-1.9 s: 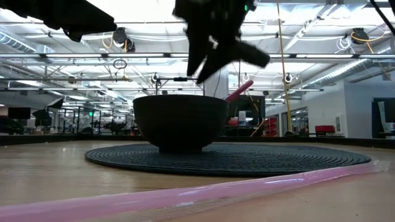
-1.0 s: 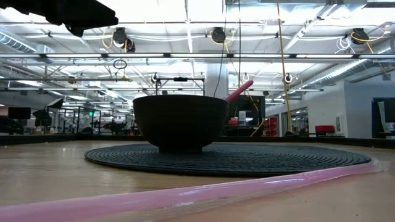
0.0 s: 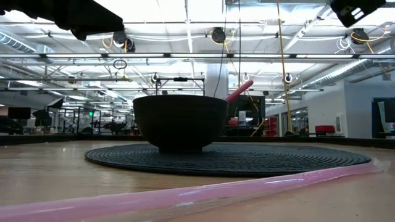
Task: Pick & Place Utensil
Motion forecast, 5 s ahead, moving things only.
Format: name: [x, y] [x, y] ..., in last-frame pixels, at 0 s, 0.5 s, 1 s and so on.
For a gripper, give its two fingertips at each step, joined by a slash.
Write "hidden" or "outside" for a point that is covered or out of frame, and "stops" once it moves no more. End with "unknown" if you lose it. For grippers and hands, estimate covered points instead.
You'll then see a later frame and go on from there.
robot's left gripper: [124, 26]/[123, 21] [128, 30]/[127, 25] [130, 31]/[129, 26] [130, 32]/[129, 28] [131, 32]/[130, 27] [130, 31]/[129, 26] [130, 34]/[128, 29] [129, 38]/[129, 32] [129, 39]/[130, 34] stops
robot's right gripper: outside/[345, 6] outside/[388, 13] outside/[389, 40] outside outside [323, 16]/[310, 24] [324, 31]/[314, 38] outside outside outside outside

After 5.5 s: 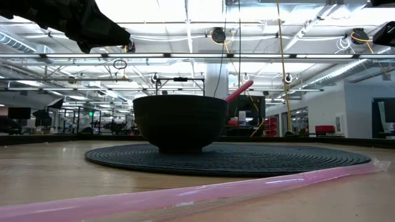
amber textured glass: hidden hidden hidden hidden [346, 43] [316, 65] [294, 83] [284, 92] [283, 93] [284, 97] [285, 100]
robot's left gripper: [130, 41]/[130, 36] [129, 43]/[129, 39] [129, 43]/[129, 39] [129, 43]/[129, 38] [129, 45]/[128, 41] [128, 46]/[128, 43] [128, 48]/[127, 45] stops
robot's right gripper: outside outside outside outside [348, 39]/[347, 39] [303, 55]/[303, 55] [278, 77]/[278, 77] [274, 83]/[274, 83] [273, 83]/[273, 83] [274, 88]/[274, 88] [273, 87]/[273, 88]

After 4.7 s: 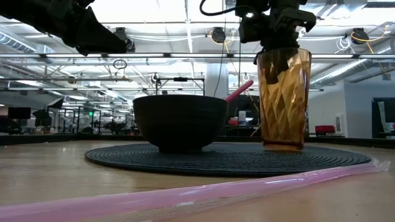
robot's left gripper: [127, 49]/[127, 46] [127, 50]/[126, 47] [126, 51]/[126, 48] [126, 51]/[126, 48] [126, 51]/[126, 48] [126, 51]/[126, 48] [126, 52]/[125, 48] [110, 40]/[101, 32] [103, 42]/[86, 30] [86, 24]/outside [118, 39]/[87, 14]
robot's right gripper: [273, 87]/[273, 88] [274, 86]/[273, 87] [272, 84]/[270, 86] [269, 70]/[266, 74] [272, 53]/[269, 58] [285, 27]/[279, 33] outside outside/[311, 1] [337, 15]/[315, 26] [326, 35]/[308, 42] [351, 24]/[330, 33]

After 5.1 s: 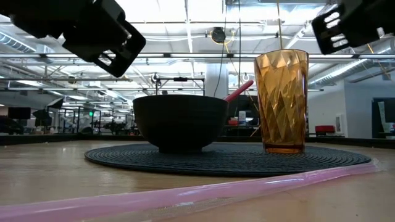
pink wrapped straw: [191, 195] [191, 195] [191, 195] [191, 195] [191, 195] [191, 195] [193, 195] [204, 195] [272, 181] [334, 173] [351, 173]
robot's left gripper: [117, 40]/[86, 16] [126, 57]/[100, 39] [100, 111]/[76, 104] [85, 112]/[59, 107] [70, 111]/[42, 108] [60, 106]/[30, 103] [62, 106]/[32, 103] [62, 106]/[32, 102] [54, 105]/[21, 101] [54, 104]/[22, 101] [56, 104]/[25, 100]
robot's right gripper: [361, 26]/[339, 35] outside/[370, 53] [383, 86]/[349, 91] [343, 94]/[307, 98] [304, 85]/[272, 92] [263, 153]/[237, 150] [274, 189]/[249, 180] [298, 215]/[279, 206] [354, 200]/[354, 200] outside outside

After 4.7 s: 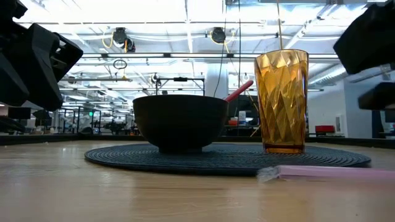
pink wrapped straw: [349, 174] [352, 173] [352, 173] [352, 173] [352, 173] [352, 173] [352, 172] [357, 155] [352, 113] [336, 61] [321, 9]
robot's right gripper: outside outside outside/[379, 163] [357, 167]/[336, 169] [335, 176]/[319, 175] [357, 215]/[335, 208] [355, 214]/[348, 211] [352, 200]/[352, 200] [337, 94]/[336, 94] outside outside

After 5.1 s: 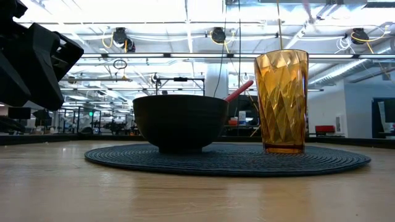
pink wrapped straw: [307, 8] [291, 13] [283, 26] [293, 39] [293, 43] [288, 50] [284, 55] [280, 60] [277, 63] stops
robot's left gripper: [57, 104]/[26, 101] [57, 106]/[25, 103] [61, 104]/[32, 102] [127, 37]/[119, 33] outside [132, 18]/[128, 12] [134, 23]/[130, 17] [136, 26]/[132, 20] stops
robot's right gripper: outside outside outside outside outside outside [289, 6]/[289, 6] [280, 21]/[280, 21] [269, 28]/[269, 28] [270, 27]/[268, 28] [273, 23]/[268, 31]

